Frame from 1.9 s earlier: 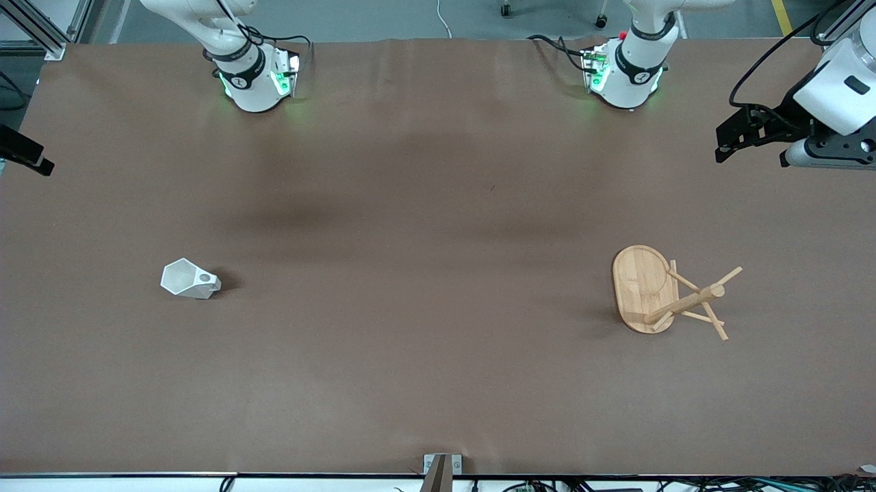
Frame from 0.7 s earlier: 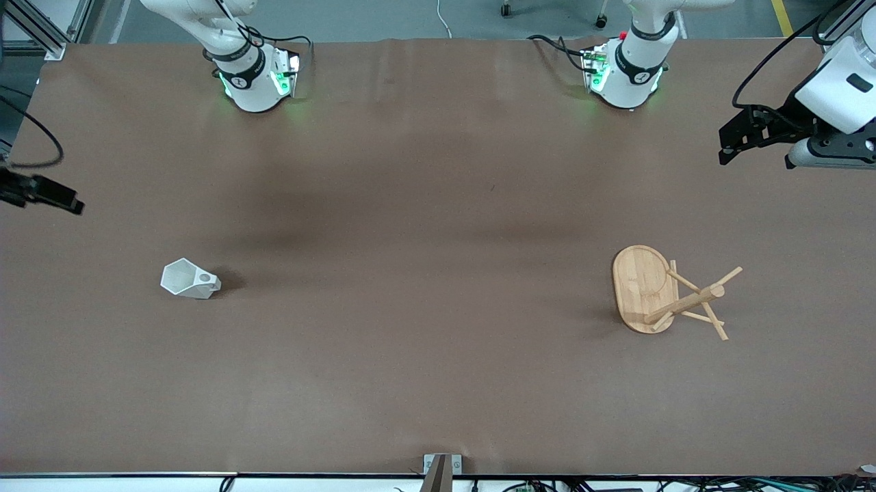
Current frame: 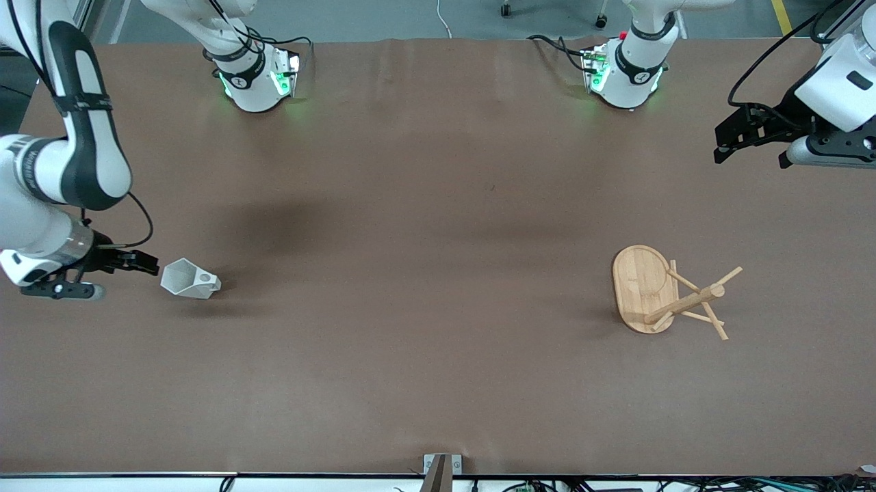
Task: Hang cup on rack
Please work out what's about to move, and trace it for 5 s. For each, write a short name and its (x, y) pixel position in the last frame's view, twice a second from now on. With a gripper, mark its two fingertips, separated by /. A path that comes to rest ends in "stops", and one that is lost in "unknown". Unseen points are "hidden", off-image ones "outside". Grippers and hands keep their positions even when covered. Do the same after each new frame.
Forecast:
white faceted cup: (190, 279) (190, 279) (190, 279) (191, 279) (192, 279) (197, 272) (234, 257) (319, 237) (367, 220) (415, 202) (437, 192)
robot's left gripper: (718, 159)/(777, 163) (719, 159)/(779, 163) (719, 160)/(778, 164) (718, 161)/(777, 165) (712, 168)/(770, 172) (712, 167)/(769, 173) (694, 160)/(752, 176) (637, 144)/(680, 178) (546, 136)/(572, 178) (498, 136)/(518, 179) (479, 145)/(497, 188)
robot's right gripper: (112, 268)/(152, 270) (142, 272)/(177, 272) (154, 279)/(184, 275) (161, 279)/(181, 275) (169, 279)/(173, 278) (166, 273)/(168, 273) (216, 254)/(218, 254) (306, 236)/(306, 236) (390, 220)/(391, 220) (417, 199)/(418, 199) (432, 187)/(432, 187)

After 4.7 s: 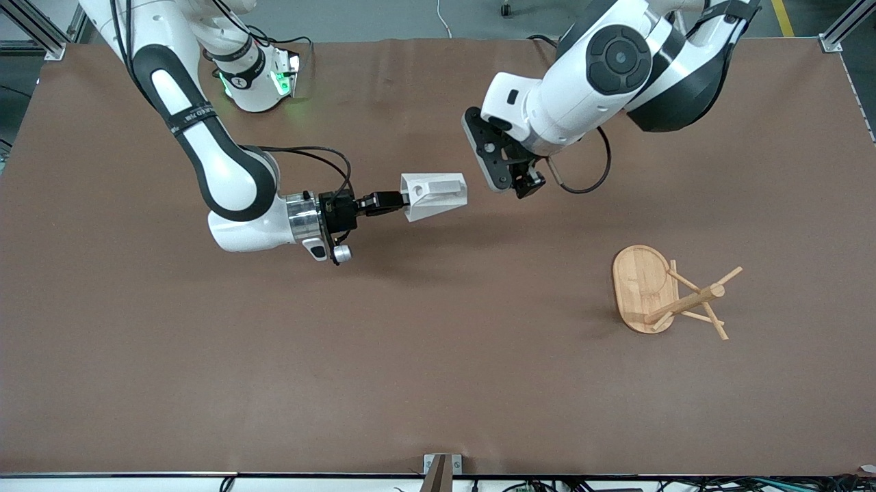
white faceted cup: (434, 195) (438, 191) (443, 186) (446, 182) (444, 186) (443, 189) (438, 194) (437, 198) (448, 204) (497, 227) (572, 239)
robot's left gripper: (488, 142)/(507, 185) (475, 145)/(493, 187) (466, 150)/(484, 191) (462, 155)/(481, 195) (459, 160)/(479, 198) (461, 169)/(477, 199) (457, 172)/(473, 201) (456, 174)/(473, 203) (458, 177)/(475, 204) (505, 198)/(528, 222) (577, 211)/(605, 228)
robot's right gripper: (422, 196)/(422, 196) (434, 186)/(434, 185) (438, 184)/(438, 183) (439, 184)/(439, 183) (438, 188)/(438, 187) (436, 190)/(436, 190) (436, 191)/(438, 188) (378, 228)/(384, 225) (273, 256)/(296, 258) (150, 262)/(188, 266) (75, 218)/(124, 223)

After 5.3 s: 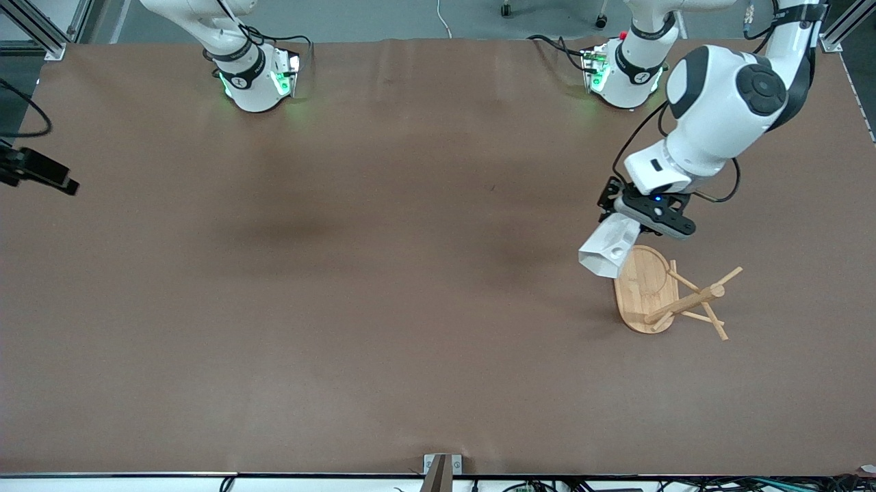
white faceted cup: (609, 246) (647, 251) (645, 255) (642, 258) (645, 267) (646, 272) (652, 277) (667, 281) (672, 289) (671, 295) (671, 297)
robot's left gripper: (604, 220)/(631, 234) (636, 226)/(662, 240) (634, 227)/(659, 241) (630, 232)/(655, 246) (632, 240)/(657, 254) (633, 245)/(658, 259) (637, 250)/(662, 263) (653, 255)/(678, 266) (661, 253)/(694, 267) (688, 225)/(722, 239) (713, 193)/(759, 209)
robot's right gripper: (20, 180)/(73, 189) (6, 166)/(60, 175) outside/(52, 175) stops

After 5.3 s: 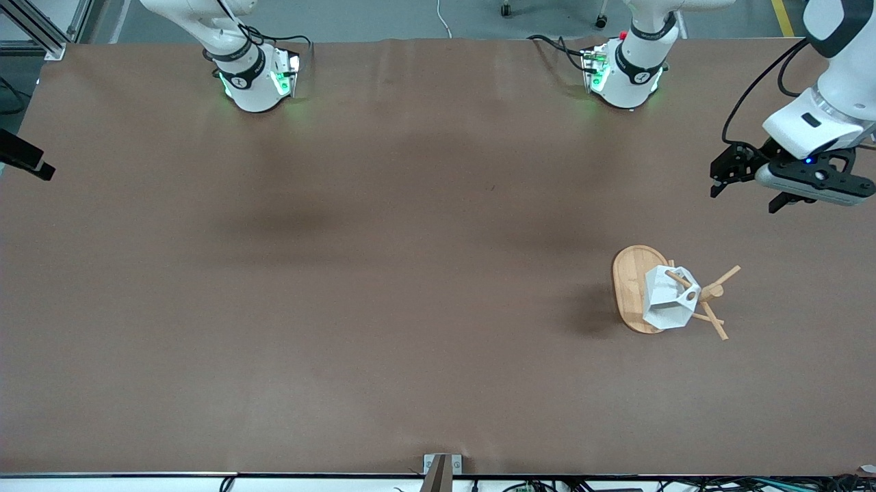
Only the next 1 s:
robot's left gripper: (714, 194)/(767, 208) (713, 145)/(770, 152) (726, 155)/(787, 161)

